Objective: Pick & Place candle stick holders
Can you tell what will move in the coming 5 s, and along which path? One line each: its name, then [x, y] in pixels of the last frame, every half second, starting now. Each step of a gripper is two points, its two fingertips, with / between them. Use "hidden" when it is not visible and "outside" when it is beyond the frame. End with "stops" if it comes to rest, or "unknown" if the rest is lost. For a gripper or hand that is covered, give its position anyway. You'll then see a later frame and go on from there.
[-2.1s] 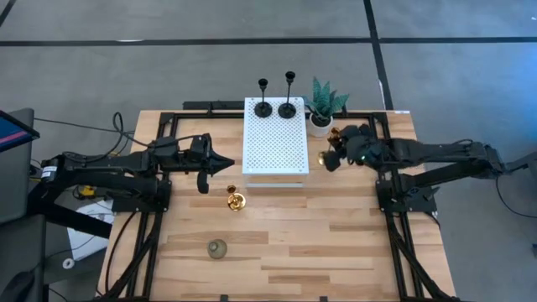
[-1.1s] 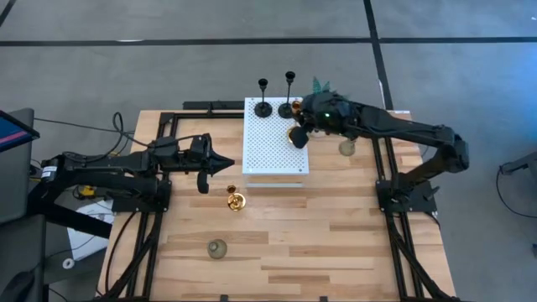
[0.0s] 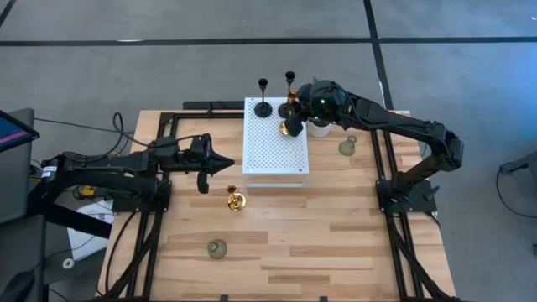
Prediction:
robot's left gripper: [232, 162]/[232, 162] [232, 162]/[232, 162] [232, 162]/[232, 162] [232, 162]/[232, 162] [232, 162]/[232, 162] [232, 162]/[232, 162] [232, 162]/[232, 162] [231, 170]/[231, 170] [217, 176]/[217, 176] [217, 187]/[217, 187] [223, 193]/[223, 193]
robot's right gripper: [287, 106]/[287, 106] [288, 106]/[288, 106] [288, 106]/[288, 106] [278, 111]/[278, 111] [283, 109]/[283, 109] [285, 115]/[288, 111] [292, 123]/[299, 112] [312, 132]/[314, 128] [313, 144]/[314, 143] [323, 143]/[323, 143] [343, 136]/[343, 136]

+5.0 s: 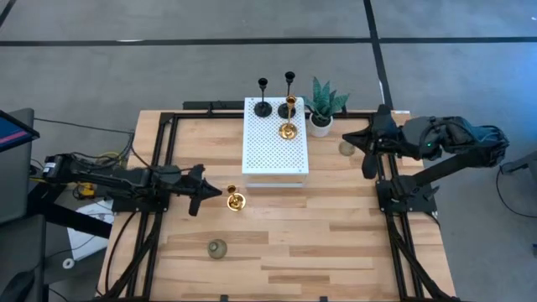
short gold candlestick holder: [235, 199] [235, 199] [235, 199] [235, 199] [235, 199] [235, 199] [235, 199] [235, 199] [233, 198] [223, 189] [233, 160]
robot's left gripper: [223, 193]/[223, 193] [225, 192]/[225, 192] [230, 192]/[230, 192] [230, 186]/[231, 187] [231, 185]/[231, 197] [232, 187]/[231, 201] [239, 188]/[239, 202] [242, 194]/[241, 199] [241, 196]/[241, 197] [230, 186]/[230, 187] [228, 148]/[228, 148]

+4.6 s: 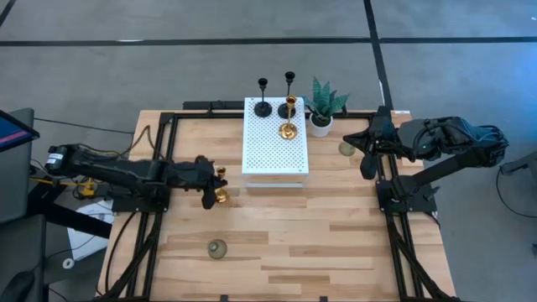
short gold candlestick holder: [221, 186] [236, 154] [250, 129] [260, 121] [263, 119] stops
robot's left gripper: [227, 183]/[227, 183] [229, 140]/[230, 140] [256, 121]/[257, 121] [266, 115]/[266, 116] [268, 112]/[268, 112] [269, 113]/[270, 113] [269, 113]/[270, 115] [268, 111]/[271, 116] [264, 107]/[270, 116] [246, 120]/[250, 129] [237, 131]/[237, 132]
robot's right gripper: [344, 138]/[344, 138] [344, 138]/[344, 138] [342, 139]/[342, 139] [342, 140]/[342, 140] [342, 139]/[342, 139] [342, 139]/[342, 139] [342, 139]/[342, 139] [342, 140]/[342, 140] [342, 140]/[342, 140] [344, 141]/[344, 141] [358, 144]/[358, 144]

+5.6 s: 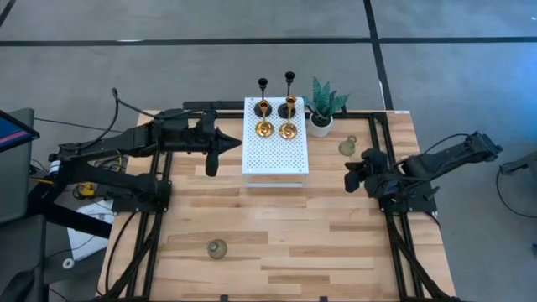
robot's right gripper: [346, 164]/[346, 164] [350, 164]/[350, 164] [352, 164]/[352, 164] [331, 165]/[331, 165] [336, 153]/[336, 153] [345, 157]/[345, 157] [342, 156]/[342, 156] [347, 139]/[347, 139] [347, 151]/[347, 151] [352, 157]/[352, 157] [348, 164]/[348, 164]

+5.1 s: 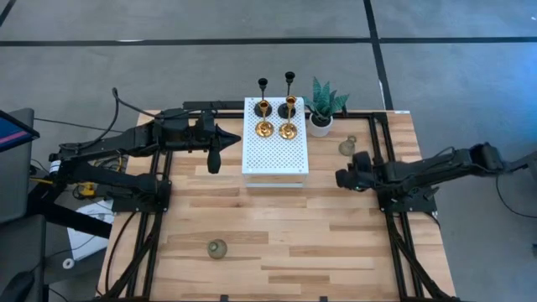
green glass candle holder: [347, 146] [347, 146] [347, 146] [347, 146] [347, 146] [346, 144] [343, 141] [338, 141] stops
robot's right gripper: [347, 165]/[347, 165] [344, 162]/[347, 161] [339, 161]/[354, 156] [339, 152]/[353, 150] [339, 144]/[354, 144] [343, 143]/[352, 144] [346, 145]/[348, 145] [341, 150]/[343, 150] [338, 157]/[343, 156] [335, 153]/[350, 150] [334, 140]/[349, 138]

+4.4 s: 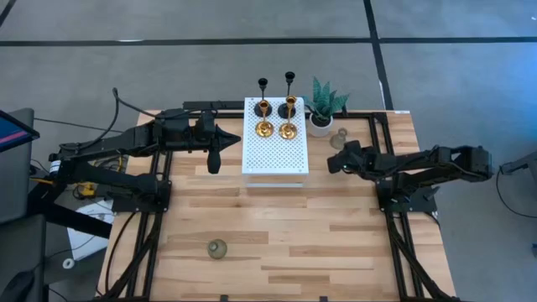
green glass candle holder: [339, 139] [339, 139] [339, 139] [338, 139] [338, 139] [338, 139] [338, 139] [337, 140] [333, 138] [327, 133] [308, 143]
robot's right gripper: [335, 155]/[349, 151] [336, 141]/[351, 140] [332, 136]/[347, 134] [328, 137]/[341, 135] [327, 134]/[339, 132] [330, 133]/[335, 132] [331, 136]/[336, 135] [330, 138]/[335, 137] [325, 133]/[330, 131] [318, 129]/[323, 126] [302, 138]/[306, 134]

